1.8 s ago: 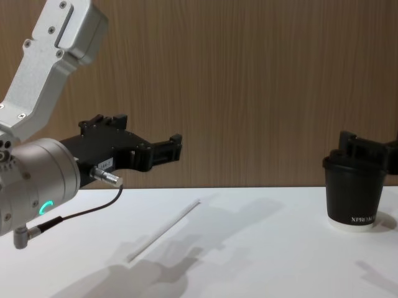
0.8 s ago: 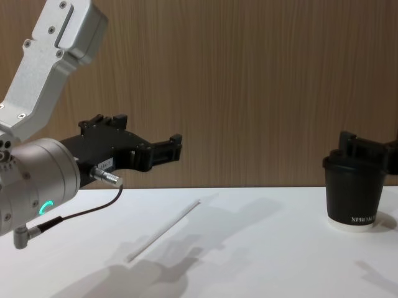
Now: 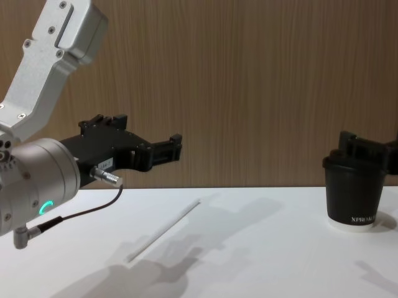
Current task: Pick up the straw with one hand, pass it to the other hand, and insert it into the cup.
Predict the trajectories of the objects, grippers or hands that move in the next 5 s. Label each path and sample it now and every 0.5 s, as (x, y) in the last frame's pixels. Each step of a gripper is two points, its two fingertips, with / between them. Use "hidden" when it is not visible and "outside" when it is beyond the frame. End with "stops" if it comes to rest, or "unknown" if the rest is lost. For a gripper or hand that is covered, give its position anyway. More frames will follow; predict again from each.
left gripper: (123, 120)/(177, 140) (123, 120)/(177, 140) (116, 132)/(170, 151) (113, 146)/(167, 165) (110, 152)/(164, 168) (108, 158)/(162, 172) (106, 165)/(160, 176) (109, 175)/(162, 187) (112, 187)/(163, 197) (115, 188)/(166, 197) (121, 194)/(171, 203)

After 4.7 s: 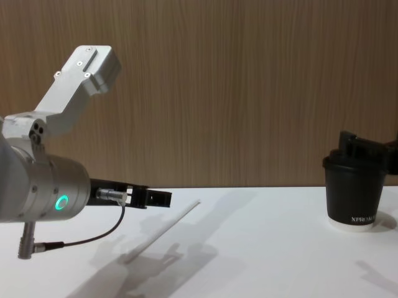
left gripper: (118, 189)/(167, 198) (124, 197)/(173, 206) (130, 205)/(179, 213) (133, 210)/(181, 219) (133, 215)/(181, 224) (133, 218)/(181, 227) (131, 225)/(180, 232) (130, 228)/(180, 236) (130, 231)/(180, 238) (140, 234)/(173, 238) (152, 236)/(164, 238)

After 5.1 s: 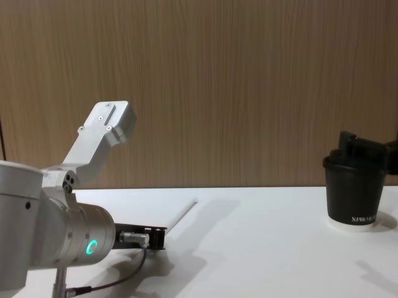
white straw: (166, 228) (167, 227) (168, 226) (177, 207) (192, 160) (224, 105) (256, 66) (270, 51) (274, 45) stops
left gripper: (154, 237)/(162, 238) (155, 237)/(161, 237) (156, 236)/(162, 236) (164, 217)/(170, 218) (173, 171)/(180, 173) (198, 117)/(204, 119) (222, 81)/(229, 83) (233, 67)/(240, 70) (237, 62)/(243, 65) stops
right gripper: (345, 140)/(393, 132) (345, 140)/(393, 132) (345, 140)/(393, 132) (345, 140)/(393, 132) (345, 140)/(393, 132) (345, 140)/(393, 132) (345, 140)/(393, 132) (345, 136)/(394, 127) (345, 120)/(395, 109) (350, 63)/(397, 44) (360, 21)/(397, 0)

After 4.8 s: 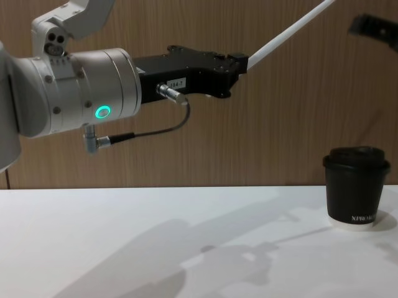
white straw: (275, 44) (275, 44) (275, 44) (275, 44) (275, 44) (275, 45) (276, 46) (276, 47) (277, 47) (284, 47) (292, 44)
left gripper: (238, 60)/(244, 63) (238, 60)/(244, 63) (238, 60)/(244, 63) (238, 60)/(244, 63) (238, 60)/(244, 63) (238, 60)/(244, 63) (238, 60)/(244, 63) (238, 60)/(244, 63) (238, 60)/(244, 63) (234, 57)/(256, 66) (224, 53)/(268, 71)
right gripper: (354, 25)/(397, 0) (368, 15)/(396, 0) (360, 17)/(378, 0) (336, 27)/(349, 0) (312, 37)/(320, 0) (310, 32)/(315, 6) (308, 28)/(310, 12) (306, 24)/(305, 18) (307, 25)/(305, 19) (312, 19)/(310, 14) (318, 6)/(320, 1)

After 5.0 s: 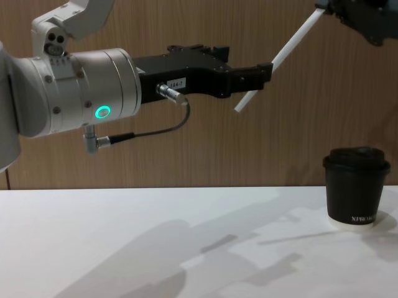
white straw: (292, 44) (305, 46) (327, 47) (345, 51) (358, 58) (359, 63) (355, 66) (352, 70) (350, 74) (347, 93) (344, 116)
right gripper: (318, 6)/(320, 1) (330, 0)/(333, 0) (343, 0)/(347, 0) (354, 0)/(359, 0) (361, 7)/(365, 5) (361, 18)/(365, 16) (356, 25)/(361, 23) (353, 30)/(358, 29) (351, 35)/(356, 34) (346, 38)/(363, 36) (341, 40)/(372, 37)

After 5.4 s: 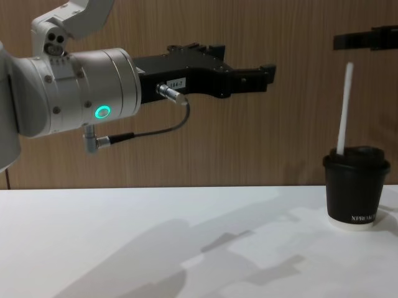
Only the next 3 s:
white straw: (342, 135) (341, 144) (341, 148) stops
left gripper: (220, 52)/(271, 73) (220, 51)/(271, 72) (218, 45)/(269, 63) (204, 32)/(256, 45) (207, 34)/(259, 46) (210, 35)/(261, 46) (211, 35)/(262, 47)
right gripper: (337, 42)/(379, 38) (332, 44)/(388, 38) (330, 44)/(392, 39) (325, 52)/(370, 41) (322, 55)/(368, 43) (320, 58)/(367, 44) (319, 58)/(366, 44)

